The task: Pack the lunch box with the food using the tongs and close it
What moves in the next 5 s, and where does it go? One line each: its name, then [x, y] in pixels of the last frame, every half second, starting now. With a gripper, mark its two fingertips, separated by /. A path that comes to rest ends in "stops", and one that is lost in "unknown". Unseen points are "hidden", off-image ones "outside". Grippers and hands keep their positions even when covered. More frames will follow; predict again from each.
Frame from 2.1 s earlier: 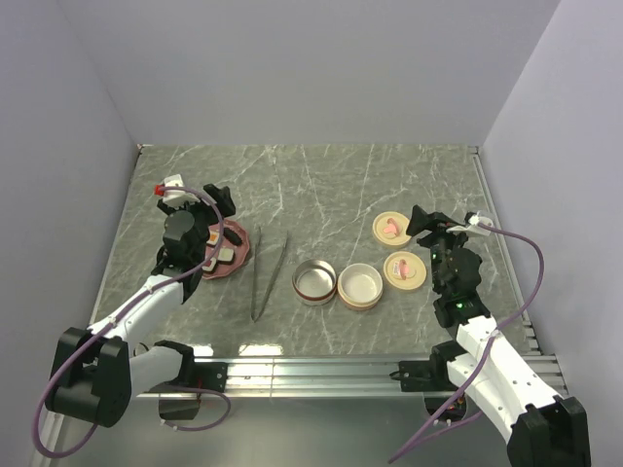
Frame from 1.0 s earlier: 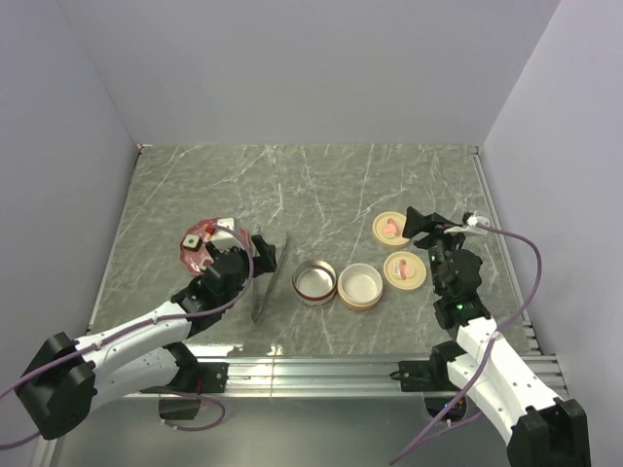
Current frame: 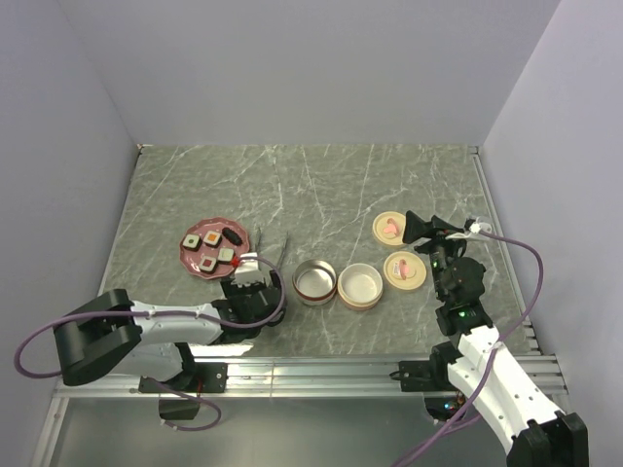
metal tongs: [267, 272] [266, 272] [262, 271] [267, 266] [261, 243] [247, 244] [245, 263] [262, 269] stops
robot's left gripper: [246, 290]/[278, 285] [249, 287]/[272, 282] [263, 278]/[274, 276] [266, 274]/[274, 273] [255, 256]/[265, 254] [223, 248]/[236, 244] [215, 250]/[237, 242] [228, 252]/[248, 245] [253, 270]/[277, 270] [250, 284]/[278, 283] [245, 283]/[274, 278]

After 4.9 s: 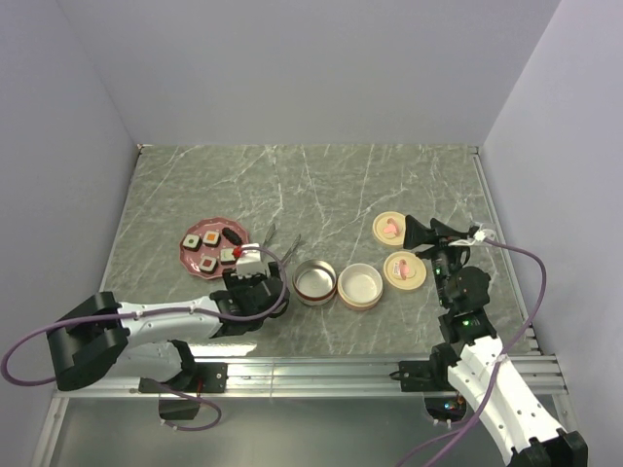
metal tongs: [266, 270] [268, 269] [277, 265] [283, 262] [283, 258] [274, 253] [274, 251] [273, 250] [268, 249] [260, 243] [247, 244]
robot's left gripper: [245, 282]/[274, 278] [242, 289]/[271, 285] [256, 282]/[280, 279] [271, 280]/[291, 278] [277, 274]/[288, 273] [267, 267]/[278, 264] [268, 264]/[281, 261] [269, 259]/[281, 256] [269, 260]/[275, 258] [262, 262]/[268, 261] [237, 262]/[245, 260]

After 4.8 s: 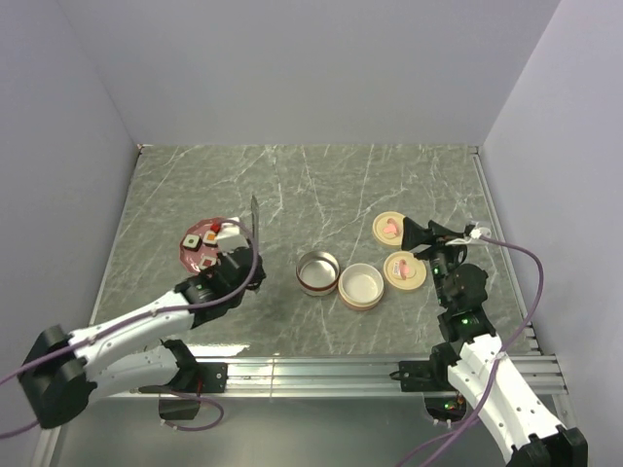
metal tongs: [255, 238] [238, 251] [223, 262] [219, 263] [221, 253] [219, 250] [218, 247] [219, 236] [223, 217] [229, 219] [240, 255]
sushi roll with pale centre: hidden hidden [228, 256] [228, 256] [228, 256] [228, 254] [228, 248] [228, 244] hidden hidden [228, 243]
robot's left gripper: [254, 260]/[260, 258] [231, 273]/[240, 270] [222, 277]/[229, 274] [216, 276]/[224, 272] [219, 265]/[225, 262] [217, 264]/[224, 261] [221, 262]/[226, 259] [228, 257]/[233, 254] [230, 242]/[235, 240] [230, 241]/[236, 239] [229, 269]/[244, 264]
robot's right gripper: [406, 217]/[428, 220] [408, 217]/[430, 219] [399, 220]/[420, 221] [385, 226]/[405, 225] [385, 226]/[405, 224] [386, 225]/[406, 224] [386, 225]/[406, 223] [386, 225]/[406, 224] [385, 225]/[405, 224] [382, 223]/[401, 222] [381, 223]/[400, 222]

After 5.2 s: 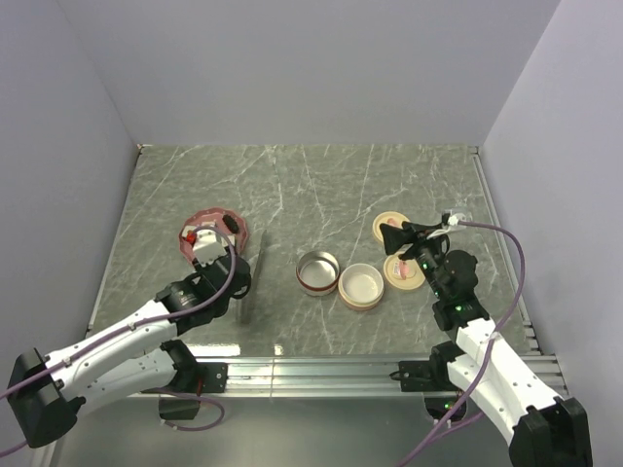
metal tongs: [247, 274] [259, 278] [260, 278] [260, 278] [260, 278] [261, 278] [260, 274] [248, 243] [202, 198] [198, 194] [205, 193]
robot's left gripper: [226, 272]/[243, 266] [231, 281]/[245, 276] [235, 285]/[254, 280] [234, 281]/[254, 275] [240, 289]/[262, 284] [244, 296]/[267, 293] [254, 294]/[262, 293] [250, 261]/[257, 259] [206, 224]/[213, 220] [205, 216]/[212, 212] [212, 213]/[219, 211]
robot's right gripper: [381, 224]/[401, 222] [377, 225]/[396, 222] [305, 256]/[320, 246] [279, 242]/[296, 232] [282, 237]/[301, 228] [286, 237]/[305, 228] [287, 236]/[307, 227] [284, 202]/[303, 195] [250, 207]/[266, 201] [245, 229]/[256, 224] [239, 234]/[250, 228]

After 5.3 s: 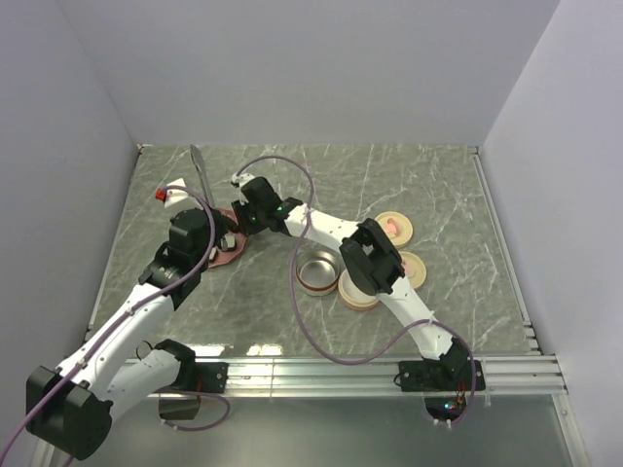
metal tongs: [208, 193] [207, 193] [210, 194] [222, 195] [241, 199] [250, 206] [254, 219] [257, 230] [262, 234] [265, 234] [267, 239]
pink scalloped plate: [214, 237] [217, 241] [230, 232] [250, 211] [258, 206] stops
sushi roll with green centre: hidden hidden hidden [228, 207] [237, 200] stops
sushi roll with red centre: [208, 253] [215, 257] [228, 248] [245, 226] [252, 220] [253, 221] hidden hidden hidden hidden hidden
sushi roll with pale centre: [228, 243] [232, 244] [244, 235] [264, 218] [271, 213] stops
dark oblong food piece: [230, 224] [230, 226] [242, 217] [264, 199] [273, 195] stops
robot's left gripper: [211, 215]/[218, 212] [209, 214]/[216, 211] [212, 216]/[219, 213] [222, 213]/[228, 211] [241, 215]/[248, 214] [242, 217]/[251, 215] [251, 243]/[261, 242] [248, 245]/[260, 243] [251, 246]/[264, 245] [255, 246]/[269, 246] [256, 252]/[270, 251]
robot's right gripper: [240, 232]/[246, 228] [245, 230]/[245, 230] [258, 222]/[258, 222] [285, 204]/[285, 204] [288, 204]/[292, 204] [295, 187]/[308, 187] [326, 193]/[341, 192] [342, 197]/[357, 197] [345, 201]/[360, 200] stops

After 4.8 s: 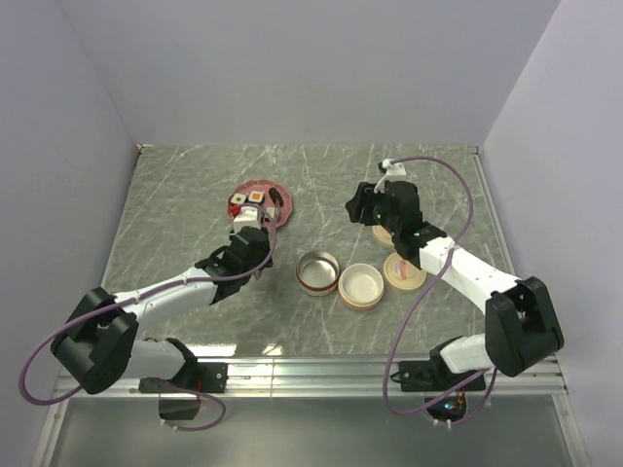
metal tongs: [266, 238] [268, 241] [267, 239] [267, 232] [286, 246] [301, 266] [298, 271] [298, 272] [292, 265] [274, 248] [259, 233]
sushi roll with pale centre: [273, 214] [272, 214] [270, 212] [273, 202] [297, 220] [315, 243] [314, 255] [314, 272] [312, 279] stops
robot's left gripper: [255, 251]/[269, 250] [257, 255]/[270, 255] [259, 253]/[267, 253] [258, 243]/[267, 243] [274, 264]/[283, 265] [282, 287]/[291, 289] [279, 293]/[289, 296] [277, 293]/[290, 297] [272, 288]/[287, 291] [259, 267]/[274, 267] [243, 248]/[257, 246]
robot's right gripper: [347, 204]/[362, 203] [347, 203]/[362, 202] [347, 204]/[362, 203] [349, 206]/[364, 206] [374, 193]/[389, 195] [378, 190]/[393, 193] [378, 191]/[393, 194] stops

